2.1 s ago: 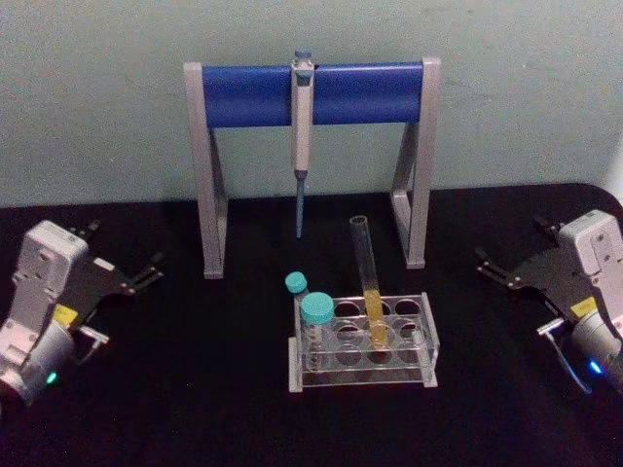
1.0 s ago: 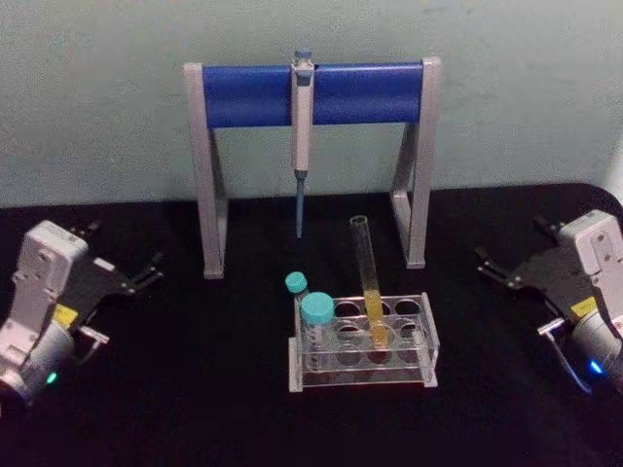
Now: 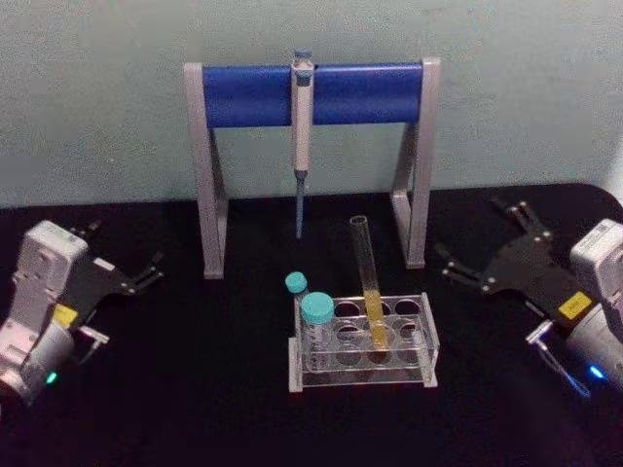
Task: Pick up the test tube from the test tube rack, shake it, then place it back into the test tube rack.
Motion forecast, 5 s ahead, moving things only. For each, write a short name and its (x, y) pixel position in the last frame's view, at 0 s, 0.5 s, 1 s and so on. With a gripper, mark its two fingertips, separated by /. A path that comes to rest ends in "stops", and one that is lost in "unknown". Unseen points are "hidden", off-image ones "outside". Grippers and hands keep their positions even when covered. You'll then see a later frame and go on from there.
glass test tube with yellow liquid: (369, 284) (369, 284) (369, 284) (369, 284) (369, 284) (369, 284) (371, 283) (374, 281) (376, 262) (407, 203) (416, 201)
robot's right gripper: (443, 244)/(496, 198) (380, 255)/(425, 208) (350, 259)/(392, 218) (343, 267)/(383, 229) (343, 265)/(384, 227) (347, 260)/(378, 232) (358, 251)/(370, 241) (359, 251)/(369, 242) (361, 236)/(371, 226) (405, 171)/(417, 161) (414, 168)/(427, 159)

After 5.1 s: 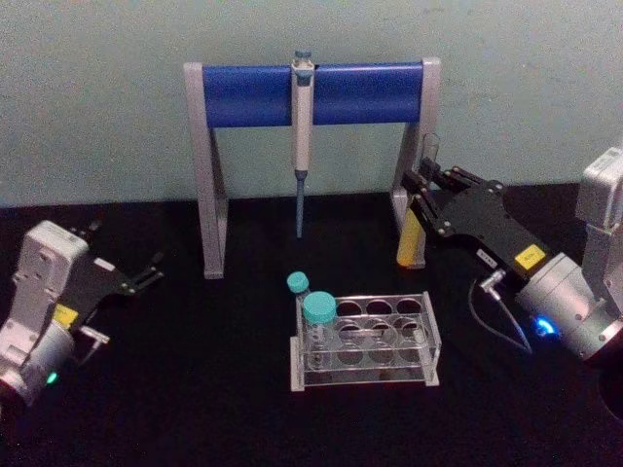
glass test tube with yellow liquid: (418, 200) (414, 223) (425, 254) (423, 219) (412, 197) (394, 231) (438, 240) (435, 222) (402, 224) (417, 249) (454, 235)
robot's right gripper: (413, 171)/(426, 162) (377, 197)/(389, 186) (415, 225)/(423, 212) (454, 180)/(467, 170) (404, 163)/(417, 153) (378, 200)/(387, 189) (441, 213)/(451, 201) (430, 189)/(443, 178) (382, 192)/(393, 181) (400, 231)/(408, 218) (444, 210)/(455, 197)

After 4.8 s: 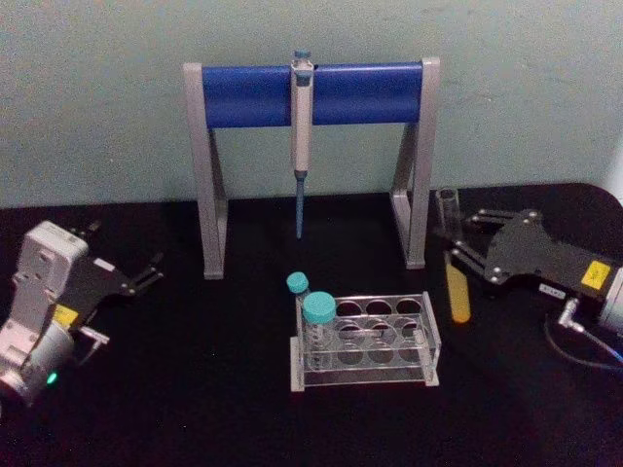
glass test tube with yellow liquid: (454, 256) (433, 219) (398, 222) (394, 240) (393, 242) (386, 248) (379, 255) (378, 266) (377, 275) (376, 279) (375, 283)
robot's right gripper: (438, 229)/(447, 216) (429, 178)/(441, 167) (380, 188)/(390, 177) (398, 216)/(406, 203) (389, 214)/(398, 203) (375, 217)/(385, 206) (369, 225)/(379, 214) (368, 237)/(377, 227) (367, 246)/(376, 236) (364, 254)/(373, 244) (364, 259)/(373, 249)

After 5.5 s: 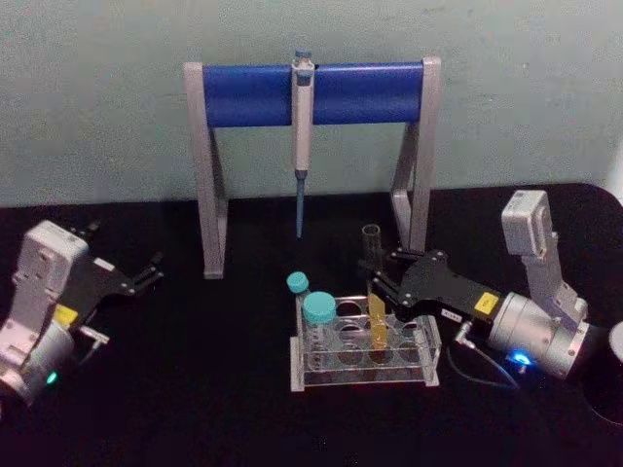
robot's right gripper: (364, 261)/(373, 250) (364, 260)/(373, 250) (355, 268)/(378, 240) (350, 276)/(385, 235) (350, 277)/(385, 234) (388, 225)/(434, 187) (446, 231)/(502, 213) (450, 267)/(504, 252) stops

